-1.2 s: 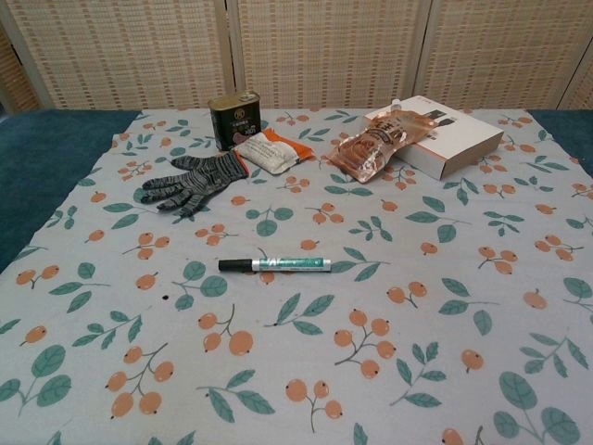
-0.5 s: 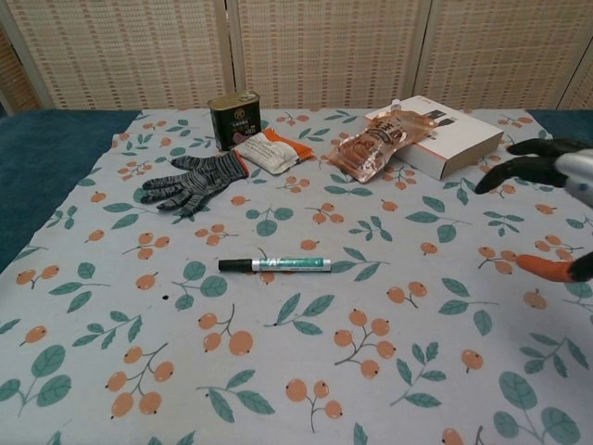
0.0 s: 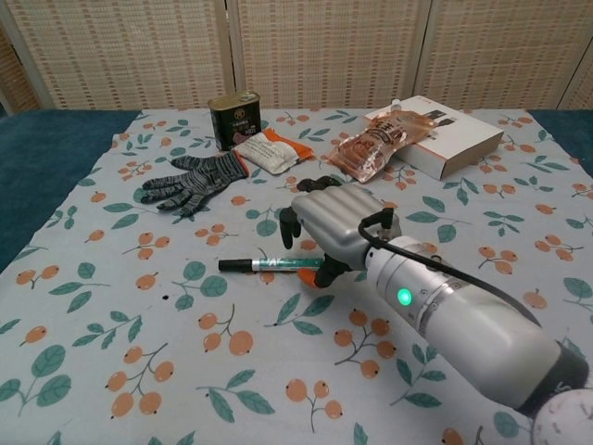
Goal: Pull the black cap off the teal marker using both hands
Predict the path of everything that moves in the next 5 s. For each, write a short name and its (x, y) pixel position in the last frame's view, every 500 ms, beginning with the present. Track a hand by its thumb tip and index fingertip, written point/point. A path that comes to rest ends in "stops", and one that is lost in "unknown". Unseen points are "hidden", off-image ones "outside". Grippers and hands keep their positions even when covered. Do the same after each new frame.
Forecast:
teal marker: (288, 265) (295, 265) (301, 265) (298, 259) (289, 248) (289, 248) (283, 245) (283, 247) (283, 247) (286, 243) (287, 237)
black marker cap: (235, 265) (242, 267) (249, 266) (244, 258) (233, 249) (233, 246) (227, 244) (228, 244) (228, 244) (230, 240) (231, 232)
left robot hand: outside outside outside outside (11, 238)/(29, 200) (184, 263)/(186, 243) (221, 255)/(214, 241) (226, 252)/(216, 241) (227, 250)/(215, 239) (230, 246)/(217, 235) (231, 237)/(218, 227)
right robot hand: (298, 272)/(288, 247) (292, 275)/(284, 256) (298, 275)/(294, 258) (295, 269)/(291, 251) (289, 259)/(283, 240) (287, 257)/(283, 239) (283, 255)/(277, 238) (282, 257)/(277, 239) (282, 257)/(277, 239) (283, 253)/(279, 235) (284, 247)/(280, 229)

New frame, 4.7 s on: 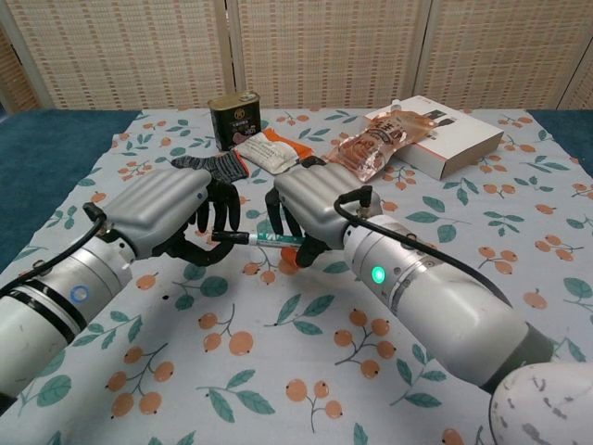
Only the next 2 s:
teal marker: (286, 241) (287, 234) (295, 228) (310, 246) (318, 258)
black marker cap: (231, 237) (231, 229) (216, 215) (208, 222) (211, 233)
left robot hand: (231, 243)/(218, 233) (231, 234)/(218, 223) (225, 217)/(218, 209) (205, 218)/(204, 212) (139, 217)/(155, 170)
right robot hand: (284, 251)/(280, 234) (284, 244)/(280, 226) (294, 238)/(290, 220) (313, 255)/(309, 239) (349, 262)/(322, 209)

